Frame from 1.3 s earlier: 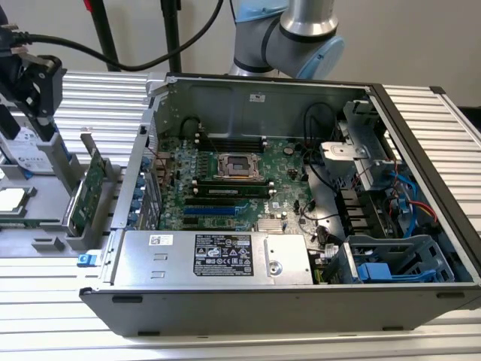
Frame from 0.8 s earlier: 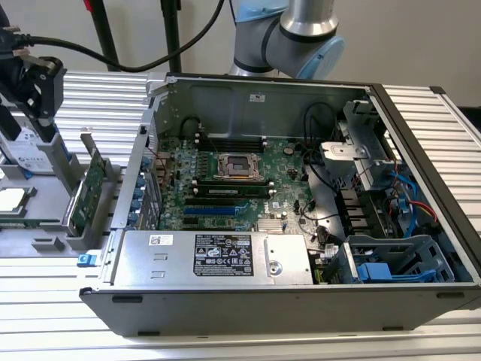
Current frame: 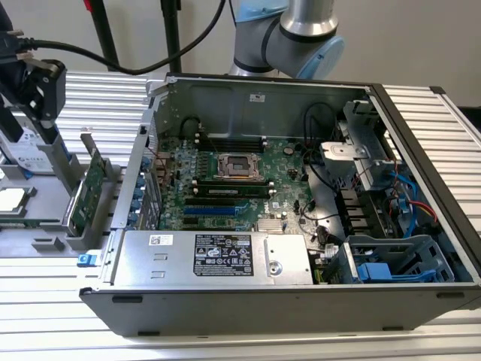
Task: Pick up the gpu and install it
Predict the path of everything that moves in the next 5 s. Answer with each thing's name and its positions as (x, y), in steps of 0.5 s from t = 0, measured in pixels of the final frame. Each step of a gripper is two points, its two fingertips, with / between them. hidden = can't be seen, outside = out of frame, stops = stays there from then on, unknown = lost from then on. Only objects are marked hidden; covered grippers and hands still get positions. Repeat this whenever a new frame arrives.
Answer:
gripper: (66, 130)/outside (67, 131)/outside (68, 133)/outside (68, 134)/outside (69, 136)/outside (70, 138)/outside (70, 139)/outside (70, 139)/outside (71, 141)/outside stops

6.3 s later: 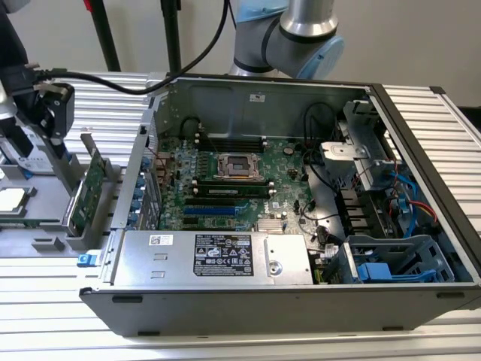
gripper: (73, 147)/(4, 142) (74, 148)/(4, 144) (74, 149)/(5, 145) (75, 150)/(6, 146) (75, 152)/(7, 148) (76, 153)/(8, 149) (76, 154)/(9, 150) (77, 155)/(9, 151) (78, 157)/(10, 153) stops

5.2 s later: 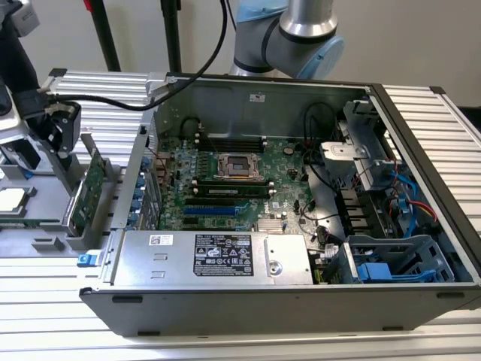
gripper: (79, 160)/(12, 156) (79, 161)/(13, 157) (79, 162)/(13, 158) (80, 163)/(14, 159) (81, 164)/(15, 161) (81, 166)/(16, 162) stops

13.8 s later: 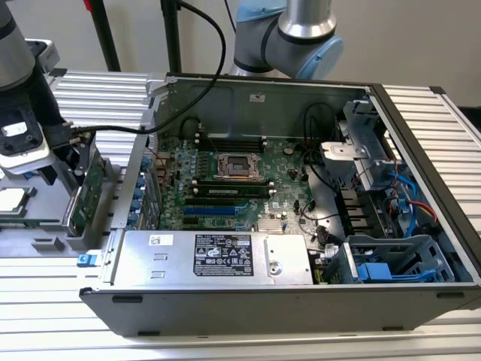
gripper: (91, 177)/(31, 173) (91, 178)/(32, 174) (92, 179)/(32, 175) (92, 179)/(33, 176) (92, 179)/(33, 176) (93, 180)/(34, 177) (93, 181)/(35, 178) (94, 183)/(36, 179) (94, 184)/(37, 181) stops

